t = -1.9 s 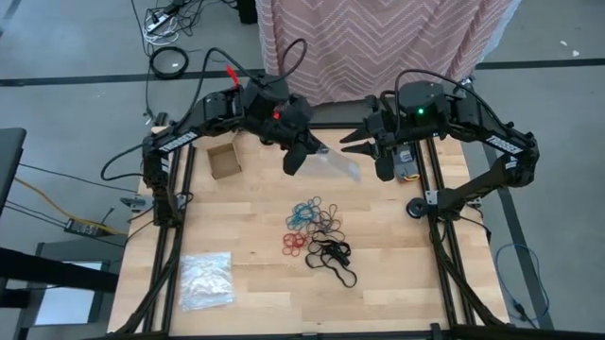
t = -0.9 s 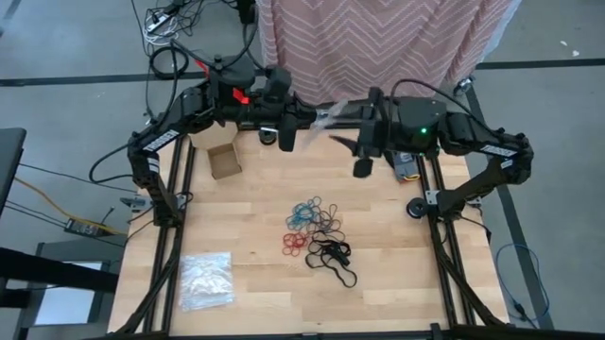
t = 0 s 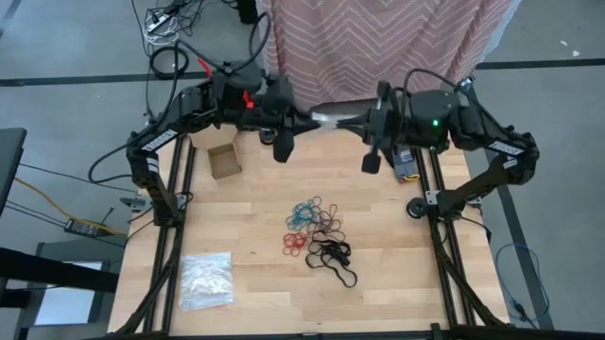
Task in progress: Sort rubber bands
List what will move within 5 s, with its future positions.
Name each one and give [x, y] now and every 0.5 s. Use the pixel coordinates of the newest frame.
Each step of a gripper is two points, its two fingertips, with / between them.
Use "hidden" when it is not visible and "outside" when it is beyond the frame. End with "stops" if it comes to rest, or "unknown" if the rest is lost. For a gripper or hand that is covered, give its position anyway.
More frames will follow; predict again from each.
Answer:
clear plastic zip bag: [326, 130] [334, 134] [330, 146] [328, 150] [328, 150] [316, 157] [316, 157] [316, 158] [316, 161] [312, 163] [304, 166]
robot's left gripper: [319, 122]/[320, 126] [315, 108]/[319, 123] [321, 122]/[321, 140] [321, 129]/[321, 136] [319, 131]/[319, 131] [309, 141]/[309, 141] [312, 143]/[312, 143] [316, 143]/[316, 143] [321, 145]/[321, 145] [321, 145]/[321, 145] [312, 139]/[312, 139]
robot's right gripper: [339, 124]/[339, 124] [341, 130]/[341, 130] [343, 141]/[343, 141] [344, 144]/[344, 144] [346, 143]/[344, 139] [343, 151]/[340, 138] [333, 147]/[333, 143] [330, 151]/[328, 141] [326, 152]/[325, 144] [328, 149]/[328, 148] [329, 149]/[329, 149]

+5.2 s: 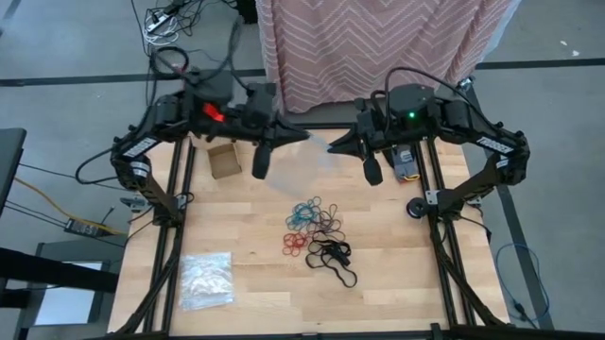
clear plastic zip bag: [301, 168] [289, 155] [287, 151] [291, 153] [293, 153] [300, 159] [308, 170] [310, 165] [313, 173] stops
robot's left gripper: [307, 135]/[307, 135] [287, 121]/[287, 121] [301, 140]/[301, 144] [305, 135]/[306, 147] [302, 134]/[303, 144] [285, 144]/[289, 161] [280, 152]/[281, 154] [282, 150]/[282, 150] [298, 170]/[298, 174] [301, 160]/[302, 169] [297, 160]/[297, 170]
robot's right gripper: [330, 150]/[330, 149] [330, 150]/[330, 150] [331, 146]/[331, 146] [327, 153]/[327, 153] [328, 153]/[328, 153] [337, 153]/[337, 153] [339, 164]/[339, 164] [342, 168]/[342, 168] [343, 178]/[343, 178] stops

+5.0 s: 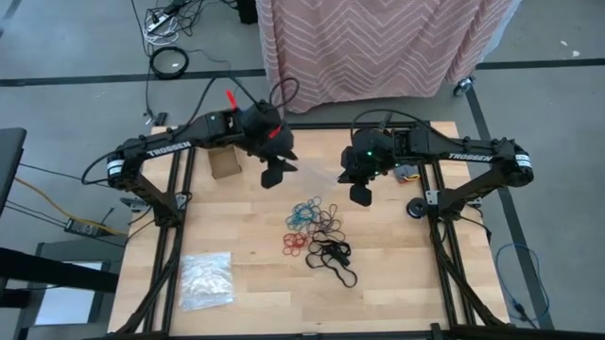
clear plastic zip bag: [312, 177] [316, 185] [323, 186] [321, 189] [319, 190] [322, 184] [332, 178] [339, 175] [338, 175] [336, 175] [333, 176]
blue rubber band: [300, 212] [300, 212] [300, 212] [300, 212] [300, 212] [300, 212] [300, 212] [300, 212] [300, 212] [303, 204] [311, 185]
robot's left gripper: [297, 160]/[297, 170] [304, 172]/[304, 172] [323, 177]/[323, 177] [328, 180]/[328, 180] [317, 179]/[317, 183] [310, 175]/[311, 187] [304, 183]/[304, 197] [293, 199]/[293, 209] [292, 204]/[294, 212] [292, 207]/[295, 213] [304, 202]/[304, 203]
robot's right gripper: [340, 181]/[340, 181] [334, 176]/[334, 176] [335, 179]/[335, 179] [328, 182]/[328, 182] [342, 183]/[342, 183] [350, 177]/[350, 177] [359, 176]/[359, 176] [365, 181]/[365, 181] [362, 182]/[362, 182] stops

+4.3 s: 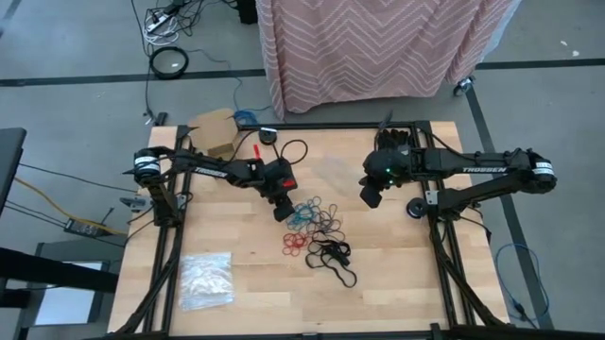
clear plastic zip bag: [337, 175] [334, 175] [331, 176] [329, 177] stops
blue rubber band: [300, 212] [308, 192] [316, 173] [324, 159] [331, 167] [334, 165] [333, 163] [332, 164] [334, 165] stops
robot's left gripper: [292, 204]/[295, 212] [297, 208]/[298, 210] [317, 175]/[317, 175] [328, 140]/[328, 140] [336, 156]/[336, 156] [339, 149]/[339, 149] [334, 153]/[334, 153] [333, 147]/[333, 147] [342, 147]/[342, 147] [338, 152]/[338, 152] [341, 157]/[341, 157]
robot's right gripper: [361, 182]/[361, 182] [361, 182]/[361, 182] [360, 184]/[360, 184] [350, 183]/[350, 183] [349, 188]/[349, 188] stops

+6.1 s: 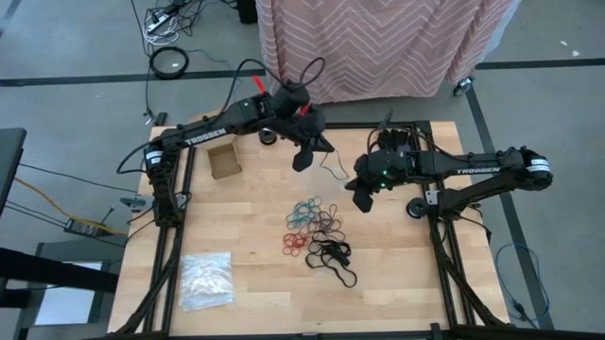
clear plastic zip bag: [325, 178] [325, 178] [325, 178] [326, 177] [328, 178] [330, 179] [329, 176] [319, 168] [313, 162] [316, 168] [318, 170]
blue rubber band: [334, 165] [331, 161] [328, 156] [329, 163] [330, 170] [325, 172] [321, 164] [309, 159] [303, 152] [305, 158] [306, 161]
robot's left gripper: [332, 150]/[332, 150] [331, 143]/[331, 143] [328, 141]/[328, 141] [330, 147]/[330, 147] [328, 151]/[328, 154] [329, 155]/[328, 164] [309, 145]/[309, 146] [302, 146]/[302, 149] [291, 150]/[291, 153] [286, 160]/[288, 167] [293, 144]/[296, 152]
robot's right gripper: [346, 186]/[346, 186] [349, 185]/[349, 185] [348, 185]/[348, 185] [350, 180]/[350, 180] [349, 181]/[349, 180] [345, 175]/[345, 175] [350, 170]/[350, 170] [331, 169]/[331, 169] [333, 170]/[333, 170] [338, 172]/[338, 172] [342, 175]/[342, 175]

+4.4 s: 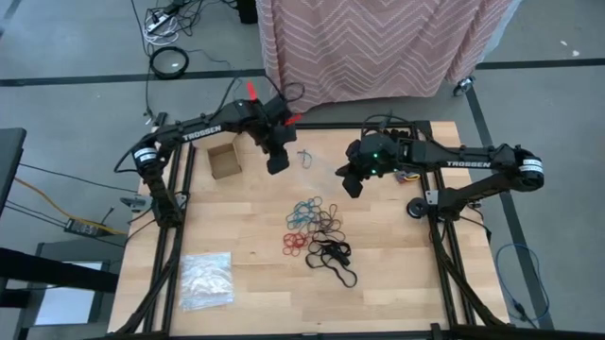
robot's left gripper: [287, 159]/[288, 165] [294, 147]/[297, 155] [300, 150]/[300, 158] [294, 146]/[294, 152] [299, 145]/[299, 152] [301, 143]/[301, 144] [303, 134]/[303, 135] [312, 148]/[312, 148] [315, 149]/[315, 149] [318, 141]/[318, 141] [318, 147]/[318, 147]

